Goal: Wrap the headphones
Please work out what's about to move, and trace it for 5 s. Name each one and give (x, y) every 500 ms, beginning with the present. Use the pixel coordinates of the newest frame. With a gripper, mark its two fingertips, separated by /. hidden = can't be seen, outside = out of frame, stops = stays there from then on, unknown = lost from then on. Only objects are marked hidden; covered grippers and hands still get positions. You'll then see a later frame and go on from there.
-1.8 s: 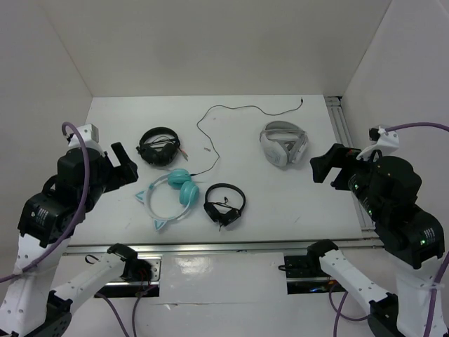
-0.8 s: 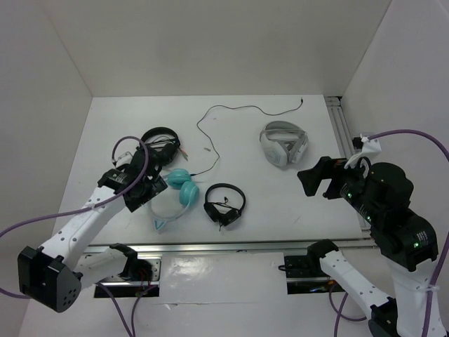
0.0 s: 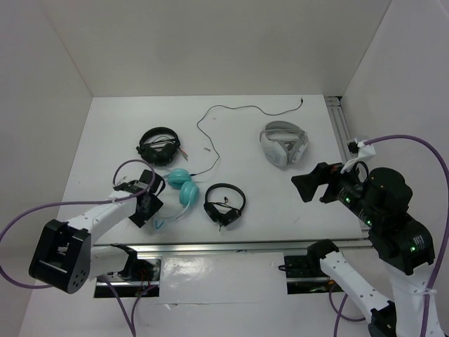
teal cat-ear headphones: (168, 198) (164, 197) (168, 165) (170, 120) (176, 128) (172, 126) (164, 134) (198, 176) (218, 203) (217, 206) (217, 198)
robot's left gripper: (143, 222)/(156, 209) (147, 214)/(150, 212) (141, 182)/(144, 180) (135, 124)/(139, 123) (142, 132)/(146, 132) (137, 131)/(142, 130) (120, 136)/(125, 134) (171, 164)/(175, 165) (201, 182)/(203, 185) (196, 177)/(199, 180) (193, 170)/(196, 173)
robot's right gripper: (291, 174)/(316, 170) (292, 175)/(316, 170) (279, 180)/(300, 170) (262, 163)/(277, 149) (225, 163)/(240, 148) (231, 160)/(231, 159) (237, 155)/(237, 155) (245, 136)/(245, 136) (241, 150)/(241, 150) (235, 153)/(235, 153) (204, 161)/(213, 151)

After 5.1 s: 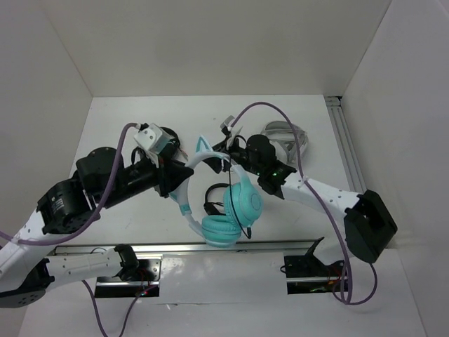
teal cat-ear headphones: (217, 194) (197, 145) (153, 113) (153, 110) (179, 134) (194, 169) (205, 180) (201, 186) (197, 176) (183, 156) (164, 140)
robot's left gripper: (190, 166)/(193, 169) (159, 138)/(163, 138) (120, 128)/(124, 125) (124, 122)/(128, 119) (147, 135)/(151, 134) (169, 166)/(173, 166) (180, 173)/(184, 174) (169, 168)/(173, 170) (166, 158)/(170, 159) (145, 149)/(149, 148) (126, 145)/(131, 143)
robot's right gripper: (201, 157)/(210, 149) (196, 160)/(196, 159) (185, 177)/(185, 177) (193, 194)/(193, 194) (196, 176)/(196, 176) (223, 144)/(223, 144) (235, 133)/(236, 132) (219, 138)/(220, 136) (195, 158)/(198, 154) (183, 169)/(185, 166) (185, 181)/(186, 181)

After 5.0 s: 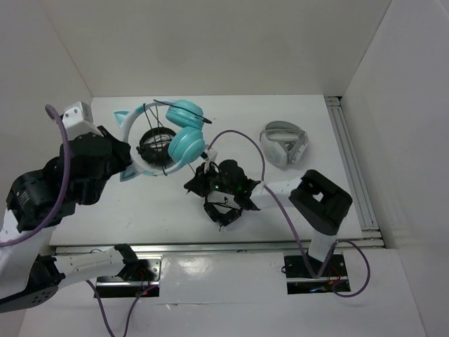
teal cat-ear headphones: (162, 139) (173, 141) (185, 164) (182, 162) (184, 174) (200, 208) (204, 204) (204, 205) (195, 219) (202, 211) (250, 200)
robot's left gripper: (125, 144)/(129, 142) (141, 137)/(146, 136) (162, 167)/(166, 168) (149, 162)/(153, 161) (152, 171)/(156, 171) (179, 192)/(183, 194) (181, 191)/(185, 193) (177, 190)/(181, 192) (170, 200)/(174, 202) (176, 190)/(179, 192) (231, 175)/(234, 178)
robot's right gripper: (185, 184)/(185, 184) (185, 217)/(185, 216) (202, 199)/(203, 198) (189, 214)/(189, 213) (192, 193)/(193, 193) (213, 179)/(214, 178) (222, 176)/(223, 175) (223, 171)/(228, 165) (234, 161)/(248, 148) (241, 147)/(264, 136) (296, 119)/(330, 121)

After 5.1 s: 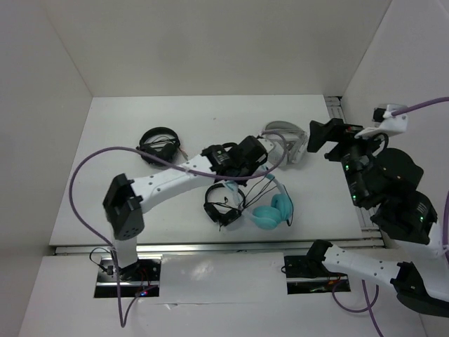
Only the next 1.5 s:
teal cat-ear headphones: (262, 197) (285, 197) stops
robot's left gripper: (241, 174)/(244, 176) (267, 175)/(270, 177) (267, 178)/(274, 182) (249, 155)/(272, 166)
robot's right gripper: (308, 119)/(342, 123) (308, 126)/(341, 129) (302, 131)/(335, 132) (293, 129)/(325, 127)

